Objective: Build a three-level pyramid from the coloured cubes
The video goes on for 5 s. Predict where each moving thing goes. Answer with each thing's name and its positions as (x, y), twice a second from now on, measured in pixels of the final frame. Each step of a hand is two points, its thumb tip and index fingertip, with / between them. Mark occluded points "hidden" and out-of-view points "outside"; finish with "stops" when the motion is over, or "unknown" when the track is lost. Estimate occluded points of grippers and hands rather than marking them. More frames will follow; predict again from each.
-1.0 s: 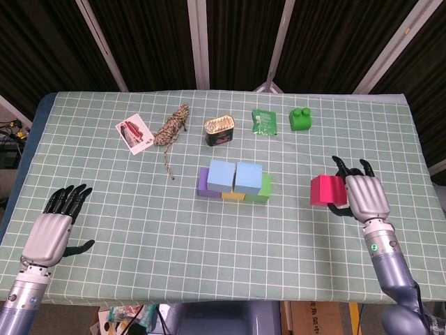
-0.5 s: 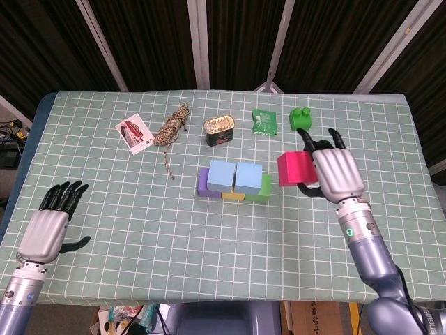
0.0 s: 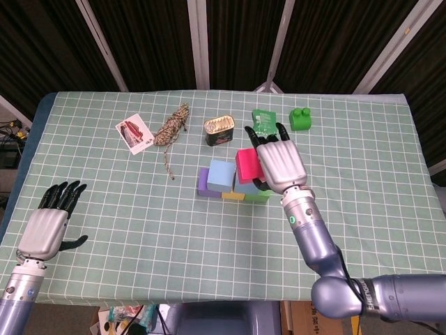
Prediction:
red cube: (251, 165) (247, 158) (239, 165) (233, 167) (232, 166) (232, 167) (233, 166) (234, 164) (235, 164) stops
right robot hand: (254, 180)/(247, 128) (247, 173)/(242, 120) (238, 178)/(243, 128) (232, 179)/(237, 130) (231, 178)/(234, 129) (230, 179)/(233, 130) (230, 178)/(234, 129) (231, 176)/(235, 127) (232, 177)/(237, 127) stops

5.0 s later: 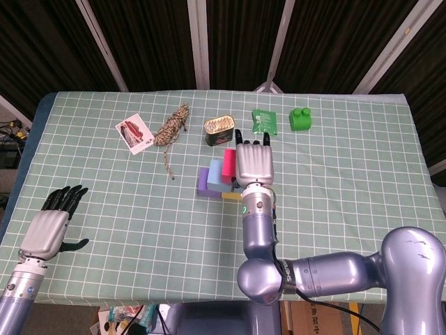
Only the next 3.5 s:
right robot hand: (233, 179)/(238, 130) (232, 181)/(236, 132) (233, 181)/(236, 132) (234, 181)/(238, 133) (235, 181)/(237, 134) (234, 183)/(235, 138) (242, 187)/(242, 140) (276, 184)/(277, 131)

